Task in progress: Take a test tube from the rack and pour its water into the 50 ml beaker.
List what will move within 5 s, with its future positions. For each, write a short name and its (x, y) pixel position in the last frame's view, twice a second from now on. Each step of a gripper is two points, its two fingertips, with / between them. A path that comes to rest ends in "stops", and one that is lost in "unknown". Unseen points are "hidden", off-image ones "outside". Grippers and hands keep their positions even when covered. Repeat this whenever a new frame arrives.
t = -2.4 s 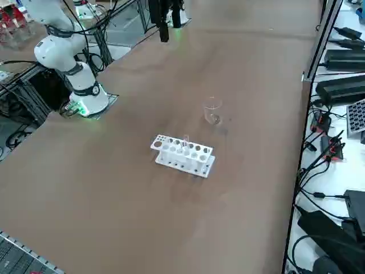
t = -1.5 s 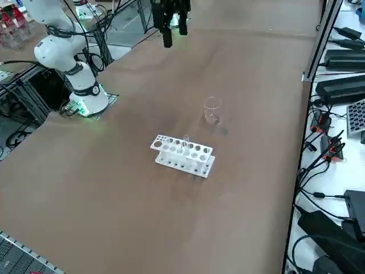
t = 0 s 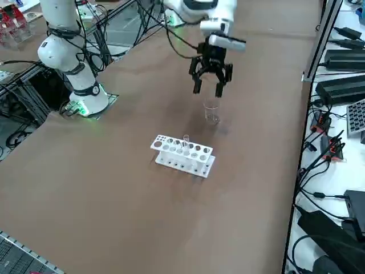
gripper: (196, 95)/(217, 98) (186, 114)/(209, 122) (186, 127)/(208, 133) (185, 133)/(207, 138) (181, 142)/(202, 147) (177, 146)/(197, 152) (176, 147)/(194, 153) (175, 147)/(192, 152) (177, 149)/(189, 153) (180, 151)/(188, 153) (182, 151)/(187, 152)

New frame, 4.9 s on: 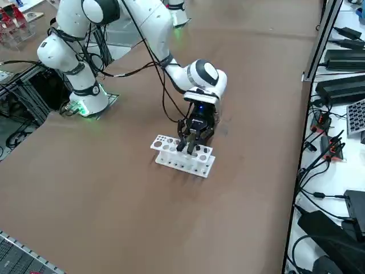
clear glass test tube: (186, 149) (187, 147) (189, 141) (192, 130) (200, 109) (208, 88) (212, 76) (213, 74) (213, 72) (213, 77) (213, 81)
gripper: (182, 151)/(187, 153) (182, 149)/(187, 151) (183, 140)/(189, 142) (185, 126)/(191, 127) (191, 105)/(197, 107) (203, 85)/(209, 86) (207, 79)/(213, 81) (208, 81)/(213, 82) (208, 78)/(213, 79) (207, 83)/(211, 83) (206, 87)/(211, 88)

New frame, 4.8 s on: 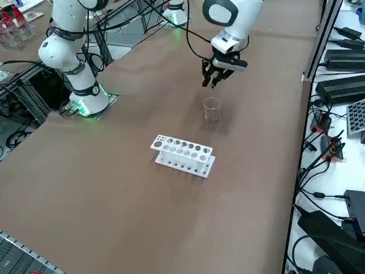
clear glass test tube: (212, 80) (214, 82) (216, 84) (215, 85) (214, 86) (214, 88) (213, 89) (212, 90) (212, 90) (212, 87) (212, 84)
gripper: (206, 86)/(210, 87) (209, 87)/(213, 88) (210, 88)/(215, 89) (209, 88)/(214, 89) (209, 88)/(214, 89) (209, 88)/(213, 90) (209, 89)/(213, 91) stops

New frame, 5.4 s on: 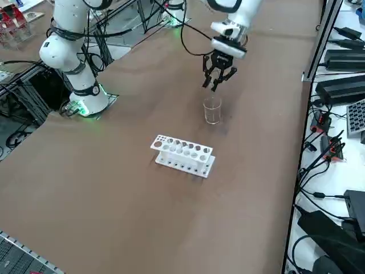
clear glass test tube: (212, 82) (205, 84) (200, 94) (196, 111) (192, 118) (187, 125) (182, 132) (182, 134) stops
gripper: (206, 88)/(211, 90) (199, 86)/(205, 88) (193, 91)/(198, 94) (188, 104)/(194, 106) (182, 114)/(187, 117) (178, 122)/(184, 124) (174, 128)/(179, 130) stops

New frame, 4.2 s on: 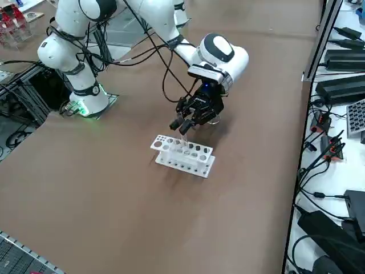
clear glass test tube: (183, 134) (183, 135) (183, 136) (183, 138) (184, 140) (184, 143) (184, 144) (185, 146) stops
gripper: (174, 130)/(179, 132) (175, 130)/(180, 132) (175, 131)/(180, 134) (175, 133)/(180, 136) (176, 137)/(180, 139) (176, 138)/(181, 141) (176, 141)/(181, 143) (177, 143)/(181, 146) (176, 144)/(182, 147) (172, 140)/(188, 149) (173, 135)/(193, 147)

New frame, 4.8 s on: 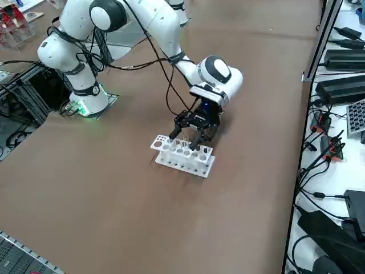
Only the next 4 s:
gripper: (171, 138)/(191, 149) (177, 127)/(199, 139) (184, 105)/(207, 120) (190, 78)/(212, 88) (195, 63)/(213, 62) (194, 50)/(206, 38) (185, 41)/(196, 28) (172, 37)/(181, 25) (168, 35)/(178, 22)

